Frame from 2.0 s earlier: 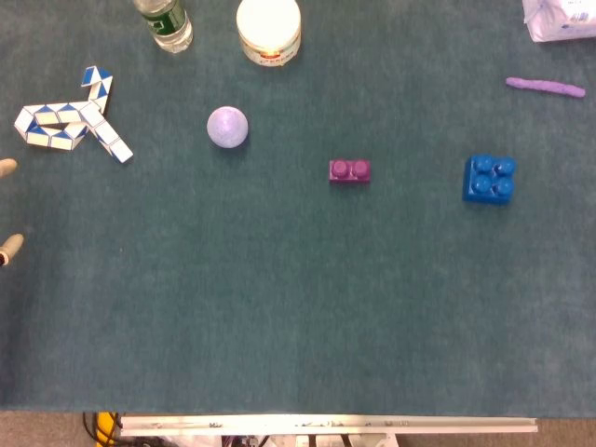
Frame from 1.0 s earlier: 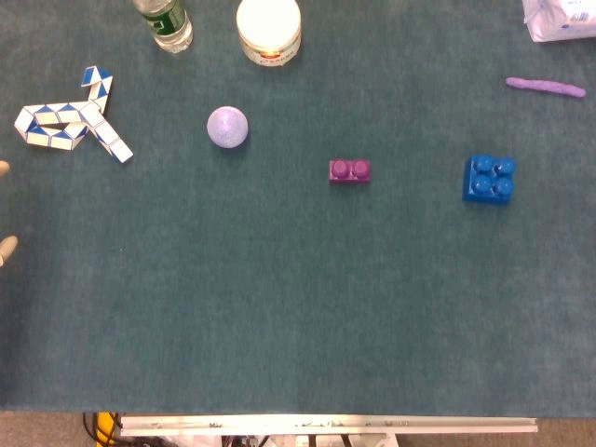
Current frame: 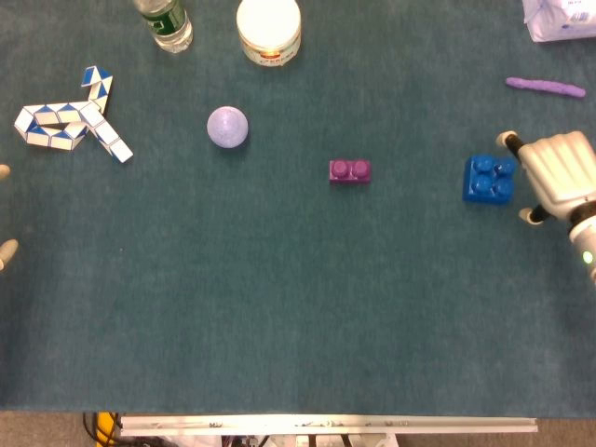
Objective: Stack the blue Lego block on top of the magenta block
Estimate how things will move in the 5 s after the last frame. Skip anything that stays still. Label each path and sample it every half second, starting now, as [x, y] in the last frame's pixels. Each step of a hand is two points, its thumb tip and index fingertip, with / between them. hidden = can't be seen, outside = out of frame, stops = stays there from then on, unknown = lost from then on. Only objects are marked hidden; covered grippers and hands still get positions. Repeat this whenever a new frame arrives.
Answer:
blue Lego block: [489, 180] [489, 180] [481, 189] [479, 191] [479, 191] [472, 187] [441, 170] [399, 158] [377, 157] [372, 152] [359, 152]
left robot hand: [14, 243]/[6, 170] [17, 243]/[9, 170] [21, 243]/[15, 170] [17, 243]/[11, 172] [11, 244]/[4, 172] [9, 246]/[1, 174] [13, 248]/[6, 175] [12, 250]/[4, 177] [11, 251]/[4, 179] [6, 251]/[0, 180] [2, 251]/[0, 180]
right robot hand: [523, 213]/[501, 141] [520, 213]/[501, 143] [498, 224]/[477, 159] [503, 215]/[483, 155] [494, 210]/[475, 159] [486, 208]/[468, 158] [456, 192]/[441, 138] [413, 181]/[399, 127] [388, 180]/[378, 126] [381, 175]/[374, 121] [367, 175]/[361, 121]

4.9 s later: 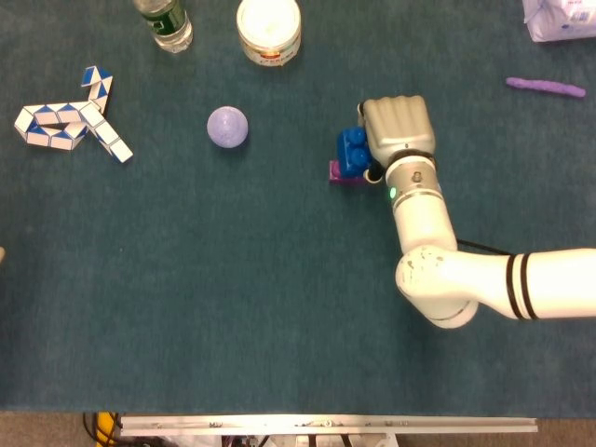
blue Lego block: [361, 151] [351, 156] [357, 154] [354, 157] [358, 159] [361, 159] [364, 161] stops
magenta Lego block: [349, 171] [349, 171] [349, 171] [350, 173] [355, 177] [358, 178] [363, 180] stops
right robot hand: [370, 174]/[363, 120] [359, 177]/[351, 124] [364, 176]/[357, 122] [362, 179]/[354, 125] [364, 182]/[358, 128] [367, 182]/[360, 129] [370, 183]/[362, 130] [372, 184]/[365, 131] [371, 185]/[362, 133] stops

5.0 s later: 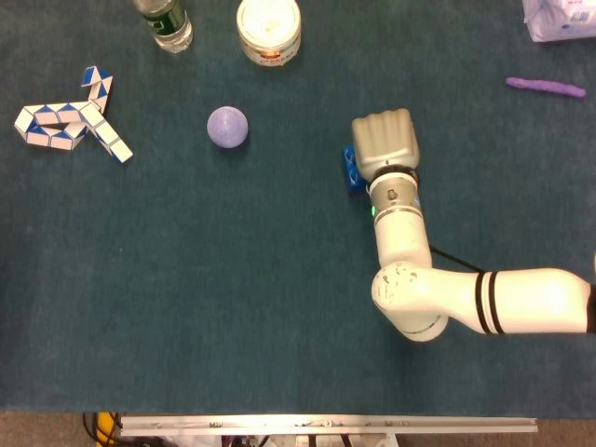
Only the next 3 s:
blue Lego block: [365, 164] [348, 158] [346, 154] stops
magenta Lego block: [367, 182] [353, 179] stops
right robot hand: [372, 186]/[359, 135] [366, 188]/[350, 117] [371, 177]/[355, 99] [416, 158]/[406, 96] [498, 169]/[493, 110] [551, 199]/[547, 140] [593, 220]/[590, 157]

